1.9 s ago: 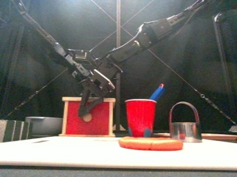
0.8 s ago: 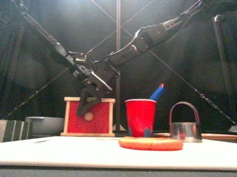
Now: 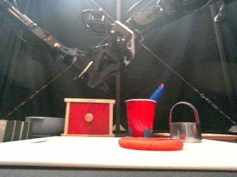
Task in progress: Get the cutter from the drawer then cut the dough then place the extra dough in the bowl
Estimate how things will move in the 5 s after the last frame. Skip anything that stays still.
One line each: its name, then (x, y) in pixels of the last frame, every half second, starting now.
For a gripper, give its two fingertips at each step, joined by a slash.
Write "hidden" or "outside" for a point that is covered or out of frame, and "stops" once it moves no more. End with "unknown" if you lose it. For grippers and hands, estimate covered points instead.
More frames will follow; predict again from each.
round metal cutter with handle: (186, 125) (186, 125) (186, 125) (186, 125) (186, 123) (166, 105) (151, 106) (151, 114) (149, 114) stops
left gripper: (107, 89)/(105, 91) (101, 62)/(100, 65) (100, 51)/(99, 55) (97, 54)/(96, 59) (97, 55)/(96, 61) (95, 61)/(94, 67) (90, 69)/(88, 74) (89, 71)/(87, 75) stops
right gripper: (90, 86)/(93, 86) (148, 87)/(146, 86) (175, 94)/(166, 100) (185, 107)/(175, 112) (188, 115)/(184, 115) (167, 95)/(164, 96) (153, 94)/(151, 97) (152, 102)/(150, 104) (149, 102)/(147, 104) (149, 103)/(147, 105) (149, 104)/(142, 107)

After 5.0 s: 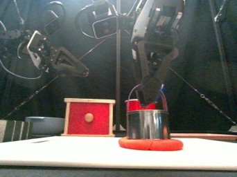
left gripper: (88, 71)/(87, 76) (90, 69)/(88, 74) (99, 56)/(98, 62) (117, 41)/(116, 53) (132, 60)/(128, 71) (138, 75)/(133, 85) (143, 87)/(136, 95) (143, 89)/(135, 98) (143, 92)/(135, 101) (142, 97)/(135, 104) (140, 102)/(135, 107)
right gripper: (149, 104)/(142, 107) (147, 78)/(140, 84) (142, 62)/(137, 61) (142, 60)/(139, 56) (154, 62)/(151, 57) (154, 71)/(152, 67) (152, 83)/(149, 80) (153, 96)/(150, 93) (156, 102)/(151, 99) (156, 107)/(152, 103) (156, 109)/(152, 105)

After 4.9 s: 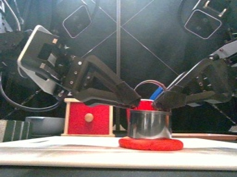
round metal cutter with handle: (150, 114) (150, 116) (149, 117) (149, 119) (149, 120) (149, 120) (149, 120) (148, 120) (144, 120) (143, 120) (141, 120)
flat orange-red dough: (151, 143) (151, 144) (151, 144) (151, 144) (151, 145) (151, 145) (151, 145) (150, 144) (146, 143) (144, 143) (142, 142)
left gripper: (140, 101)/(135, 106) (139, 107)/(135, 111) (138, 109)/(134, 113) (138, 114)/(134, 117) (138, 115)/(135, 118) (139, 116)/(136, 119) (140, 116)/(136, 119) (139, 116)/(136, 119) (136, 116)/(133, 119) (133, 117)/(130, 120) (129, 118)/(126, 120)
right gripper: (156, 109)/(152, 105) (154, 110)/(151, 106) (153, 111)/(150, 108) (152, 115)/(149, 112) (152, 117)/(149, 114) (152, 118)/(149, 116) (151, 119)/(148, 116) (150, 119)/(147, 116) (147, 119)/(145, 117) (146, 116)/(144, 114) (145, 114)/(142, 111)

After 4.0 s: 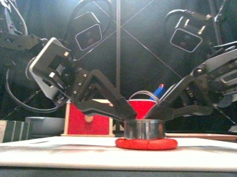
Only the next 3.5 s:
round metal cutter with handle: (144, 120) (143, 120) (141, 120) (139, 120) (137, 120) (136, 120) stops
flat orange-red dough: (146, 143) (144, 143) (142, 142) (140, 141) (138, 141) (136, 140) stops
left gripper: (136, 116)/(133, 119) (133, 117)/(130, 120) (129, 118)/(126, 120) (125, 119)/(123, 121) (121, 119)/(119, 122) (117, 120)/(116, 123) (118, 126)/(117, 129) (120, 131)/(118, 133)
right gripper: (147, 119)/(145, 117) (146, 116)/(144, 114) (145, 114)/(142, 111) (145, 111)/(141, 108) (144, 108)/(140, 105) (143, 106)/(139, 102) (140, 100)/(135, 101) (138, 97)/(132, 101)

